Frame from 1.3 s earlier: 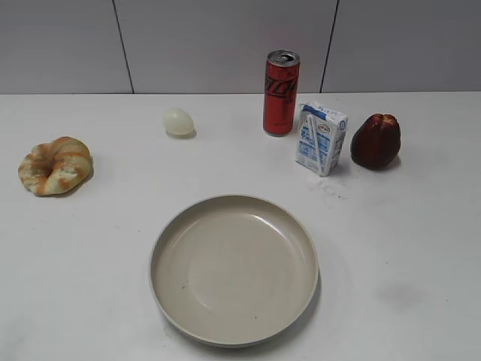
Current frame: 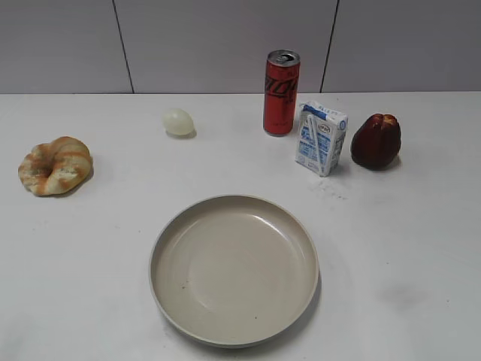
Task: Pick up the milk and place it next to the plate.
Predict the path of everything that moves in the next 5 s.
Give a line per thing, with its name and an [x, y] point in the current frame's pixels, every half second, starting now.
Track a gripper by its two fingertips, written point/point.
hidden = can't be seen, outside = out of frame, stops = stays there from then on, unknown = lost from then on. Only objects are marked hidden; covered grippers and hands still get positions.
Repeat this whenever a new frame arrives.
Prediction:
blue and white milk carton: [322, 139] [322, 139] [322, 139] [320, 135] [315, 125] [310, 115] [245, 123] [128, 168] [109, 222] [116, 234] [119, 236]
robot's right gripper: outside outside [355, 93]/[391, 76] [325, 128]/[350, 110] [312, 150]/[328, 139] [311, 134]/[322, 127] [257, 116]/[267, 106] [116, 185]/[133, 169] [94, 232]/[121, 223] [105, 233]/[132, 230] [101, 241]/[141, 236]

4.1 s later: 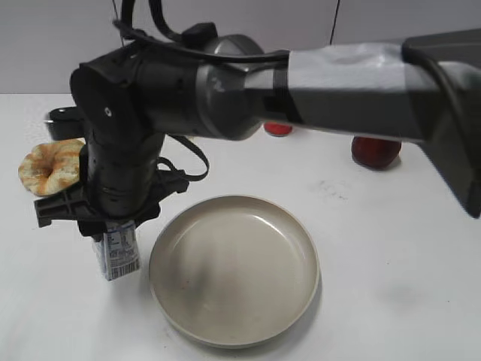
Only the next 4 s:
blue and white milk carton: [114, 232] [117, 234] [120, 236] stops
robot's right gripper: [97, 235]/[125, 228] [106, 232]/[134, 228] [92, 241]/[142, 236] [108, 168]/[159, 148] [200, 84]/[244, 75] [399, 142]/[444, 139] outside outside outside

